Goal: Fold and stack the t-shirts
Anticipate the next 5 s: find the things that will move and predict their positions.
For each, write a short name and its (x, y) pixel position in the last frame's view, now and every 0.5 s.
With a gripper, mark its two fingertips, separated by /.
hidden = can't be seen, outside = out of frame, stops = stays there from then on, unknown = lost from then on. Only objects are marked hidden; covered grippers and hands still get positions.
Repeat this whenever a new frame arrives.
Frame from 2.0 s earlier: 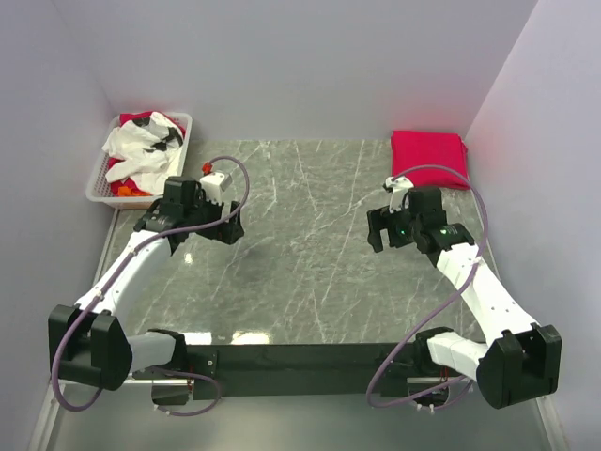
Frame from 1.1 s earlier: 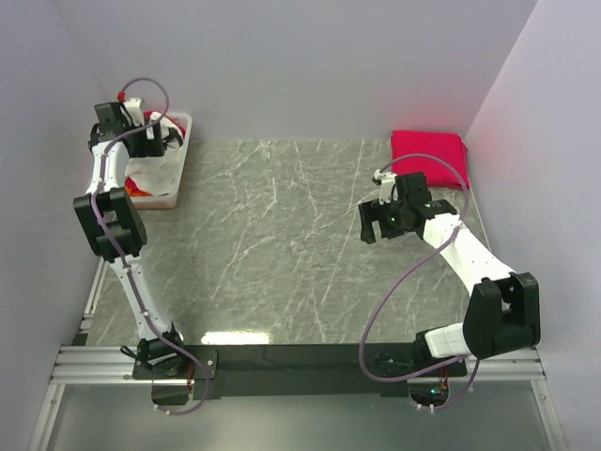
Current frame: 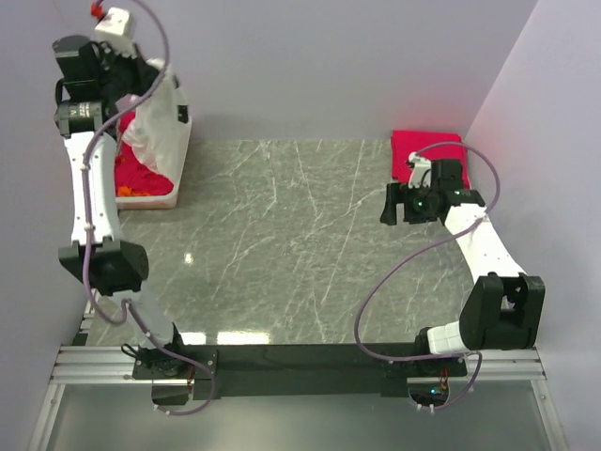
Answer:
white t-shirt with black print: (158, 124) (295, 158) (309, 243) (309, 244) (309, 244) (309, 246) (310, 257) (311, 268) (311, 271) (311, 270) (317, 257)
robot's left gripper: (159, 69)/(159, 69) (230, 56)/(230, 56) (185, 218)/(203, 218) (287, 252)/(289, 276) (332, 273)/(329, 298) (340, 282)/(340, 284) (267, 257)/(267, 257) (210, 250)/(214, 259) (242, 290)/(241, 309) (260, 302)/(260, 312) (233, 217)/(233, 217)
robot's right gripper: (382, 219)/(407, 218) (389, 214)/(415, 212) (395, 232)/(421, 226) (389, 254)/(405, 253) (389, 245)/(404, 246) (397, 242)/(397, 242) (425, 242)/(425, 242) (419, 247)/(419, 247) (418, 247)/(418, 247) (419, 248)/(419, 248) (430, 222)/(430, 222)

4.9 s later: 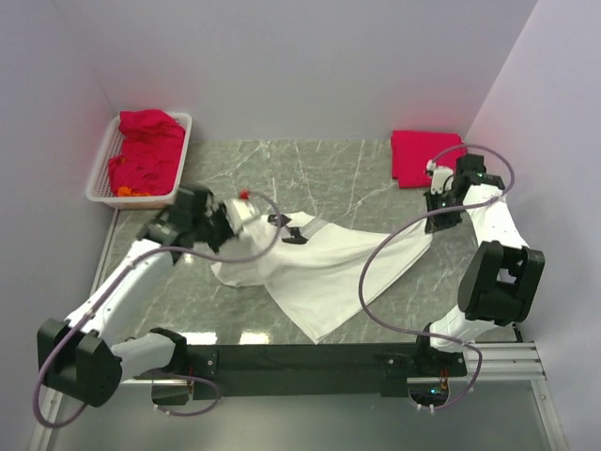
white t-shirt with black print: (316, 263) (323, 217) (322, 181) (318, 214) (323, 254) (306, 270) (301, 249) (300, 232) (300, 230) (300, 235) (298, 239)
robot's left gripper: (238, 236)/(238, 236) (198, 141)/(198, 141) (161, 114)/(161, 114) (73, 128)/(73, 128) (120, 108)/(120, 108) (203, 190)/(203, 190) (220, 171)/(220, 171) (210, 148)/(228, 156) (206, 188)/(216, 194) (203, 257)/(210, 263) (183, 276)/(188, 283)
robot's right gripper: (427, 232)/(427, 232) (448, 164)/(448, 164) (477, 146)/(477, 146) (540, 161)/(540, 161) (492, 148)/(492, 148) (396, 202)/(396, 202) (392, 186)/(392, 186) (382, 180)/(400, 170) (391, 203)/(398, 200) (396, 247)/(400, 245) (398, 273)/(401, 271)

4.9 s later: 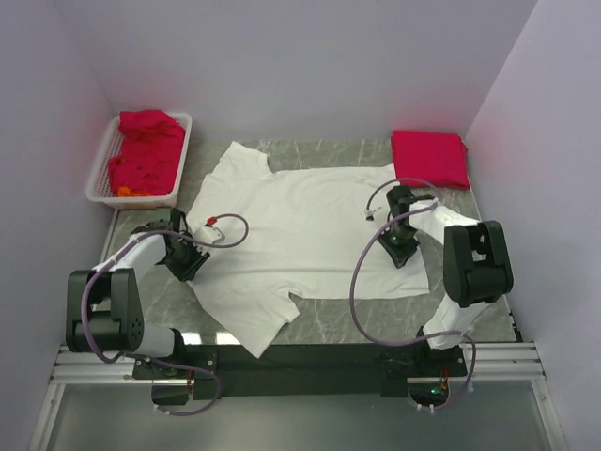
white t-shirt with black print: (299, 239) (296, 243) (296, 244) (296, 244) (297, 247) (298, 249) (297, 251) (297, 251) (297, 251) (293, 268) (293, 269)
robot's left gripper: (187, 272)/(192, 278) (183, 258)/(189, 269) (214, 267)/(217, 276) (238, 298)/(238, 308) (234, 319)/(232, 323) (259, 290)/(258, 295) (262, 327)/(260, 329) (264, 325)/(262, 327) (270, 310)/(269, 312) (254, 346)/(252, 349) (253, 229)/(254, 244)
robot's right gripper: (398, 266)/(401, 264) (396, 252)/(401, 249) (393, 266)/(396, 264) (397, 280)/(398, 279) (402, 286)/(404, 285) (401, 280)/(403, 278) (401, 280)/(402, 279) (401, 281)/(402, 280) (401, 281)/(402, 280) (403, 290)/(405, 289) (390, 230)/(399, 225)

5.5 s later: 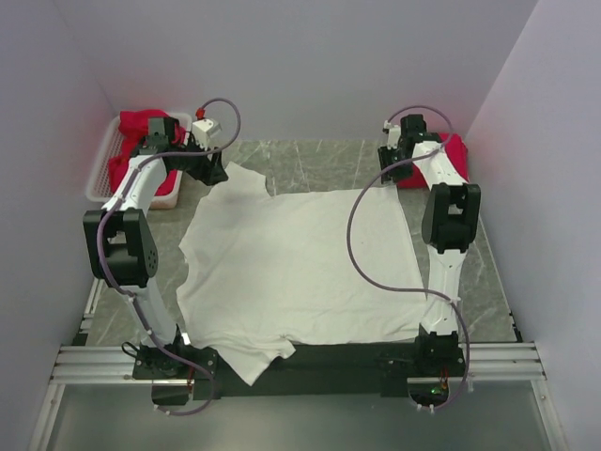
robot's left gripper: (214, 167)/(228, 178) (212, 170)/(227, 179) (211, 170)/(227, 177) (223, 173)/(234, 178) (227, 170)/(231, 172) (227, 164)/(238, 169) (239, 165)/(239, 165) (234, 159)/(234, 159) (226, 157)/(226, 157) (222, 166)/(222, 166) (217, 187)/(217, 187)
robot's right gripper: (382, 183)/(392, 182) (389, 188)/(401, 187) (392, 187)/(392, 187) (390, 187)/(390, 187) (389, 187)/(389, 187) (389, 188)/(389, 188) (389, 188)/(389, 188) (389, 188)/(389, 188) (394, 173)/(394, 173) (397, 182)/(397, 182) (403, 185)/(403, 185)

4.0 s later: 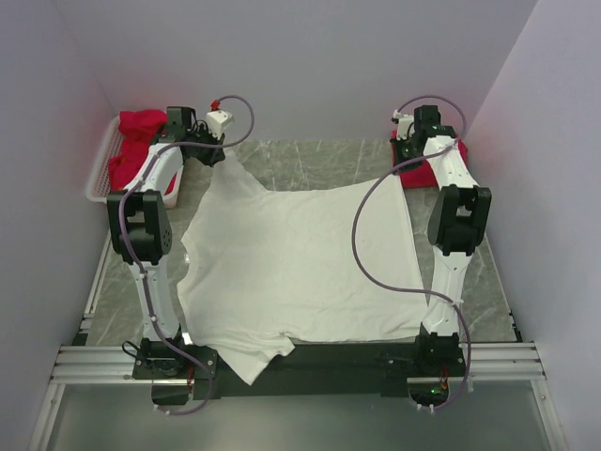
white t-shirt with black print: (295, 266) (295, 272) (296, 278) (296, 284) (296, 288) stops
robot's left gripper: (226, 157)/(226, 157) (221, 167)/(221, 167) (217, 190)/(217, 190) (214, 230)/(214, 230) (214, 252)/(214, 252) (207, 245)/(207, 245) (206, 253)/(206, 253) (209, 280)/(210, 287) (232, 235)/(237, 243) (244, 241)/(248, 247) (257, 259)/(257, 259)
robot's right gripper: (394, 173)/(394, 173) (397, 183)/(397, 183) (403, 186)/(403, 186) (402, 216)/(402, 216) (404, 229)/(404, 229) (408, 232)/(408, 232) (410, 238)/(410, 238) (411, 245)/(418, 241) (395, 236)/(398, 235) stops

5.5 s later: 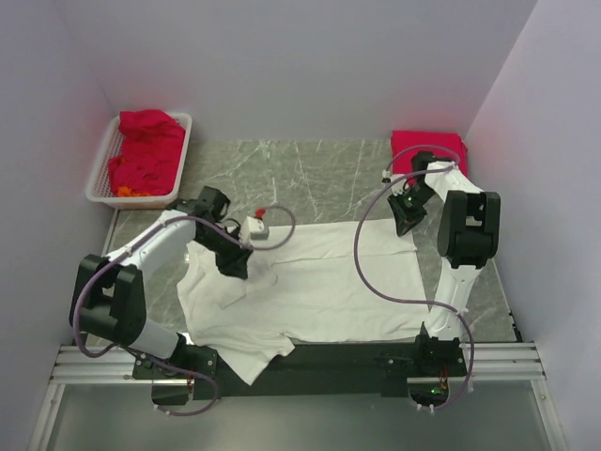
white t-shirt with black print: (296, 289) (296, 289) (291, 273) (291, 256) stops
robot's left gripper: (247, 268)/(248, 278) (213, 241)/(220, 245) (209, 219)/(215, 221) (211, 201)/(218, 203) (206, 196)/(217, 201) (186, 245)/(194, 256) (185, 248)/(193, 263) (183, 253)/(191, 268) (183, 265)/(189, 280) (193, 279)/(195, 297) (202, 284)/(202, 290)
robot's right gripper: (398, 235)/(400, 234) (385, 231)/(386, 231) (384, 223)/(385, 222) (383, 205)/(384, 204) (380, 202)/(393, 195) (398, 270)/(403, 265) (403, 295)/(409, 287) (402, 296)/(409, 286) (408, 298)/(411, 293) (411, 295)/(411, 295) (412, 296)/(412, 296)

